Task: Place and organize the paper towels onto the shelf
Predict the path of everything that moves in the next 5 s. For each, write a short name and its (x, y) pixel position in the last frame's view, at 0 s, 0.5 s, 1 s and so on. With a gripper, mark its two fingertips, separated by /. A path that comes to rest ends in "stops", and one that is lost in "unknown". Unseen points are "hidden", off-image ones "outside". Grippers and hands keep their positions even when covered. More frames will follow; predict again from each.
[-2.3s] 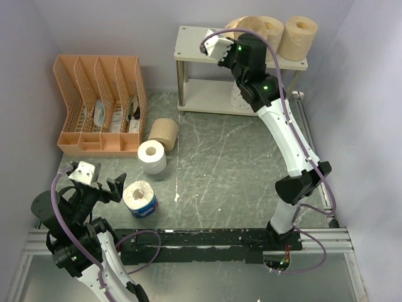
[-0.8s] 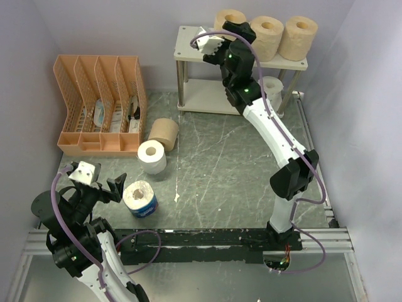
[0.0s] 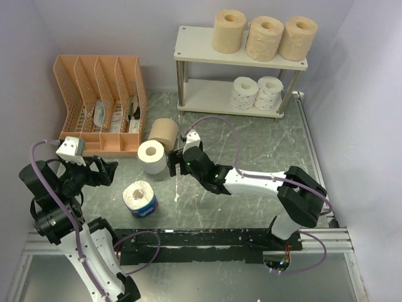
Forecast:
plain white paper towel roll: (152, 157) (152, 157) (152, 157) (150, 157) (154, 157) (180, 158) (176, 161) (173, 165) (173, 165) (173, 166) (175, 163)
robot's right gripper: (168, 162)/(187, 156) (154, 152)/(166, 151) (154, 148)/(166, 149) (155, 148)/(160, 149) (158, 150)/(159, 150) (177, 126)/(177, 126) (187, 129)/(206, 131) (184, 149)/(200, 146) (173, 152)/(182, 145) (171, 154)/(178, 148) (173, 155)/(175, 154)

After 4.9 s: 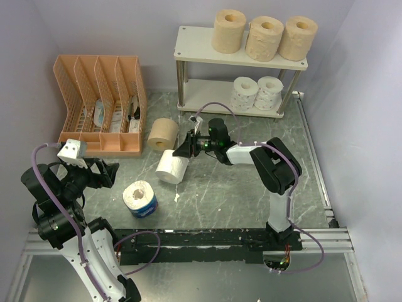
plain white paper towel roll: (172, 167) (187, 147) (203, 127) (212, 109) (214, 112) (205, 132) (198, 140) (196, 142) (196, 141) stops
robot's left gripper: (96, 159)/(118, 163) (96, 159)/(118, 163) (96, 159)/(119, 164) (96, 164)/(122, 170) (98, 169)/(126, 175) (96, 168)/(124, 173) (94, 165)/(122, 171) (99, 166)/(125, 174) stops
robot's right gripper: (173, 154)/(175, 153) (174, 144)/(176, 142) (196, 119)/(200, 116) (204, 96)/(207, 93) (208, 88)/(209, 86) (210, 87)/(215, 83) (201, 143)/(219, 144) (196, 148)/(208, 157) (191, 136)/(203, 144) (198, 139)/(212, 147) (197, 142)/(207, 148)

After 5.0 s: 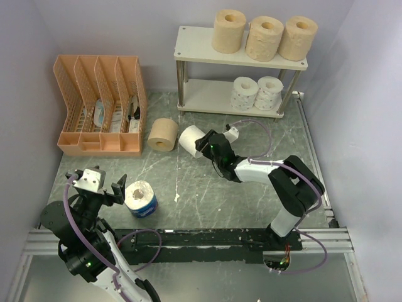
plain white paper towel roll: (193, 141) (199, 125) (208, 103) (216, 99) (220, 90) stops
robot's left gripper: (99, 166)/(125, 174) (99, 166)/(125, 174) (99, 167)/(126, 175) (100, 167)/(126, 175) (100, 167)/(126, 175) (99, 166)/(126, 174) (98, 165)/(125, 173) (89, 157)/(113, 160) (85, 131)/(104, 133) (129, 172)/(140, 187) (129, 186)/(137, 200)
robot's right gripper: (197, 141)/(206, 147) (200, 140)/(201, 140) (205, 104)/(208, 103) (212, 105)/(213, 102) (215, 95)/(216, 92) (216, 97)/(222, 86) (212, 107)/(225, 91) (201, 152)/(222, 141) (217, 143)/(240, 138) (247, 149)/(274, 151) (255, 153)/(281, 158)

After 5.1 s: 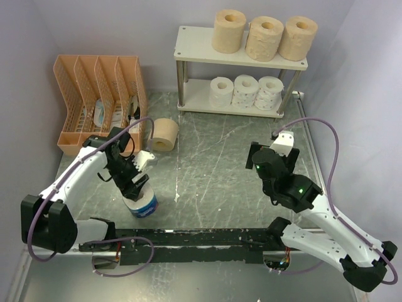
white roll in blue wrapper: (141, 199) (139, 201) (147, 133) (176, 119) (205, 111) (200, 101) (200, 94) (199, 94) (198, 93) (196, 91) (195, 88)
robot's left gripper: (130, 186)/(137, 200) (134, 191)/(134, 191) (131, 131)/(132, 131) (159, 121)/(160, 121) (199, 115)/(199, 114) (199, 108)/(199, 107) (200, 98)/(201, 98) (196, 98)/(197, 97) (197, 102)/(200, 100) (193, 97)/(209, 86) (186, 97)/(205, 89)
robot's right gripper: (255, 153)/(281, 158) (255, 153)/(281, 158) (255, 153)/(281, 158) (257, 153)/(283, 158) (262, 151)/(288, 159) (265, 150)/(291, 157) (265, 149)/(291, 156) (265, 149)/(291, 156) (263, 150)/(290, 156) (259, 150)/(285, 155) (258, 150)/(284, 154)

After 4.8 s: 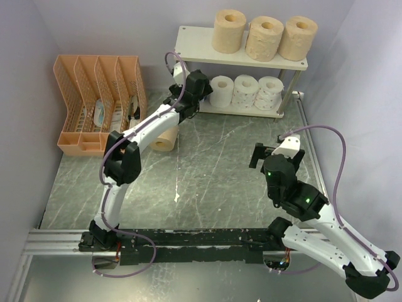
tan paper towel roll: (163, 135) (163, 135) (163, 135) (163, 135) (163, 135) (164, 134) (166, 138) (178, 139) (182, 120) (179, 72) (177, 50)
robot's left gripper: (190, 95)/(207, 85) (168, 105)/(186, 120) (167, 149)/(167, 169) (171, 145)/(170, 164) (166, 134)/(167, 152) (164, 131)/(165, 140) (167, 135)/(167, 135) (173, 140)/(173, 140) (170, 114)/(170, 114) (167, 67)/(167, 67) (164, 49)/(164, 48)

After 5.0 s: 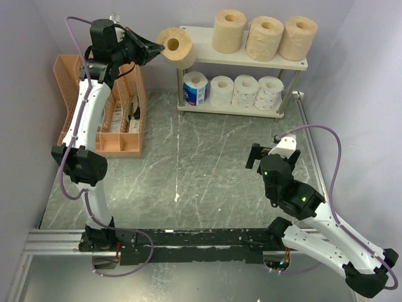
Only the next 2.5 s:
tan paper towel roll: (177, 48) (187, 32) (189, 34) (192, 35) (196, 32) (198, 30)
robot's left gripper: (165, 48)/(165, 48) (176, 35)/(176, 35) (179, 36)/(179, 36) (181, 40)/(181, 40) (177, 36)/(185, 21) (147, 48)/(164, 42)

